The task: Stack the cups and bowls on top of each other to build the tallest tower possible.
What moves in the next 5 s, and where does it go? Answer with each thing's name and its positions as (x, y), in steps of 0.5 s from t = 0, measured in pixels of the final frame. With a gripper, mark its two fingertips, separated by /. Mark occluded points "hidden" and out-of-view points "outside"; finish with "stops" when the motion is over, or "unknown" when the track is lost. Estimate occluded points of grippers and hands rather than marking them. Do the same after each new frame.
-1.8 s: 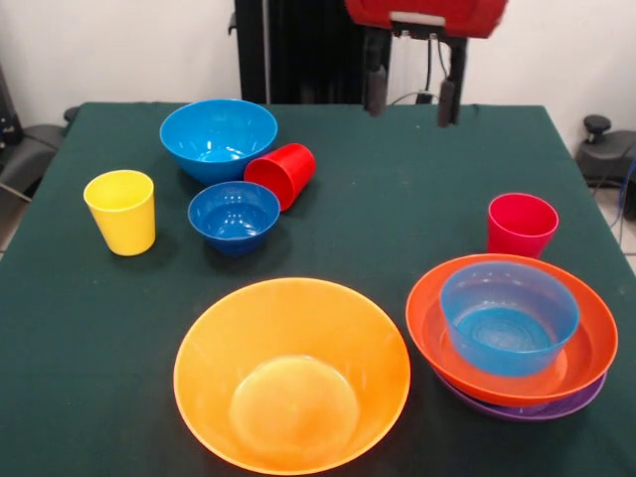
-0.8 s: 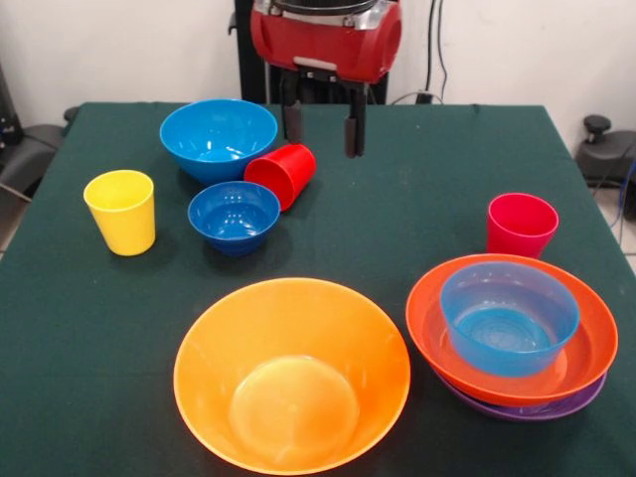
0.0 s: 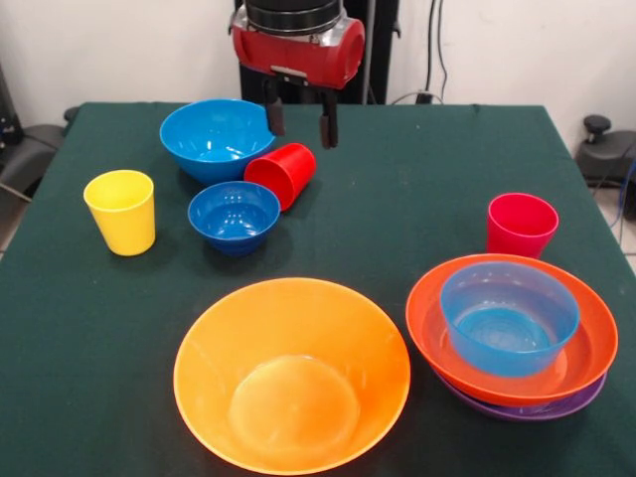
gripper: (322, 145)/(284, 135) (344, 132)/(306, 124) (335, 128)/(299, 120) (316, 131)/(281, 123) (310, 128)/(276, 121) (294, 125)/(261, 118) (288, 142)/(257, 135) (298, 163)/(267, 157) (306, 162)/(275, 157) (306, 123)/(274, 119) (287, 91)/(255, 86)

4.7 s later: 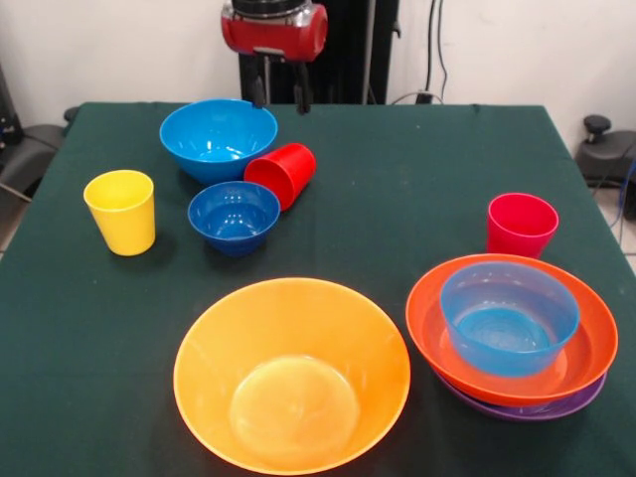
large blue bowl: (219, 142) (219, 142) (219, 142) (219, 142) (219, 142) (219, 142) (241, 138) (230, 140) (200, 154) (179, 162) (188, 168)
red cup: (280, 177) (280, 177) (280, 177) (280, 177) (280, 177) (280, 177) (291, 181) (300, 183) (294, 182) stops
small dark blue bowl: (234, 218) (234, 218) (234, 218) (234, 218) (234, 218) (234, 218) (234, 218) (234, 218) (234, 219) (234, 221) (244, 229)
gripper: (299, 110)/(267, 105) (281, 81)/(249, 77) (281, 60)/(250, 55) (280, 58)/(250, 53) (285, 87)/(256, 85) (302, 116)/(274, 116) (299, 115)/(273, 114) (284, 112)/(257, 111) (261, 129)/(233, 127) (242, 164)/(224, 163) (240, 176)/(240, 176)

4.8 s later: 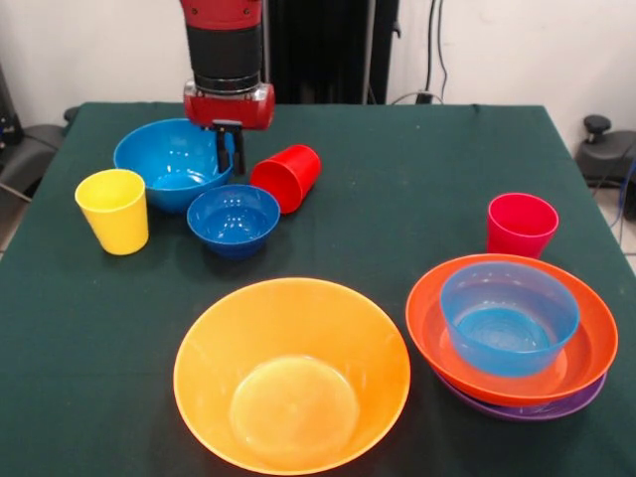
large blue bowl: (174, 164) (209, 174) (246, 130) (279, 70) (305, 62) (361, 98) (437, 143) (494, 194) (498, 249) (456, 265) (458, 268)
red cup: (285, 179) (301, 182) (331, 187) (343, 188) (332, 187) (306, 183) (277, 176) (265, 172) (268, 173) (280, 176) (290, 179)
small dark blue bowl: (234, 222) (260, 240) (269, 246) stops
yellow cup: (114, 211) (125, 216) stops
translucent blue bowl: (509, 318) (509, 318) (509, 318) (509, 318) (509, 318) (509, 318) (509, 318) (509, 318) (509, 318) (472, 309) (465, 301)
red-orange plate: (512, 330) (512, 330) (512, 330) (512, 330) (512, 330) (512, 330) (512, 330) (512, 330) (512, 330) (496, 322) (486, 310)
gripper: (236, 173)/(236, 173) (263, 173)/(263, 173) (307, 118)/(307, 118) (349, 48)/(349, 48) (381, 39)/(381, 39) (453, 75)/(453, 75) (536, 121)/(536, 121) (597, 177)/(597, 177) (590, 238)/(590, 238) (540, 259)/(537, 259) (560, 257)/(510, 250)

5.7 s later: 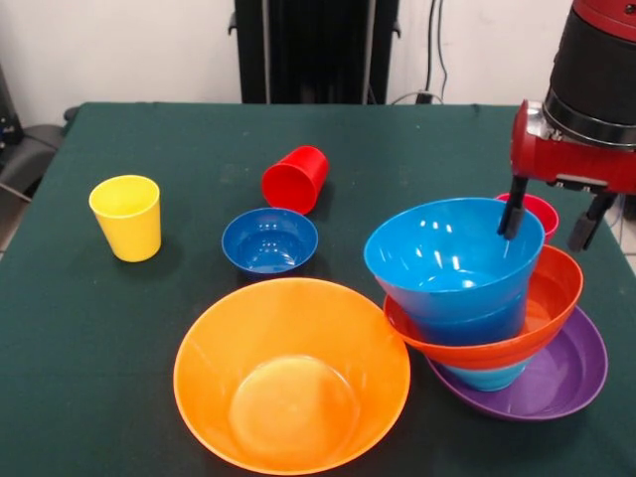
large blue bowl: (454, 266) (454, 266) (460, 267) (512, 286) (500, 283) stops
translucent blue bowl: (462, 297) (462, 296) (466, 299) (503, 321) (497, 318) stops
red-orange plate: (483, 307) (482, 306) (487, 309) (522, 332) (516, 327) stops
gripper: (569, 250)/(518, 240) (566, 258)/(514, 247) (586, 289)/(535, 279) (628, 307)/(576, 297) outside/(585, 300) outside/(589, 284) outside/(611, 177) outside/(604, 28) outside (443, 8)/outside (423, 89)/(361, 77)

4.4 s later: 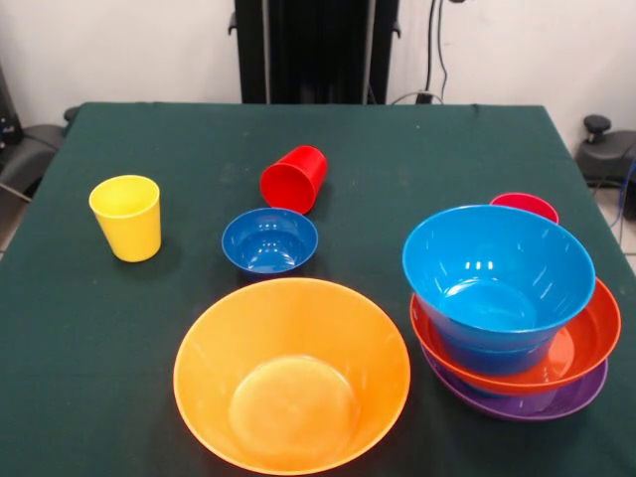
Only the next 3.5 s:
gripper: outside (427, 76)/(364, 64) (401, 148)/(340, 138) (357, 146)/(300, 139) outside outside outside (170, 36)/(133, 30)

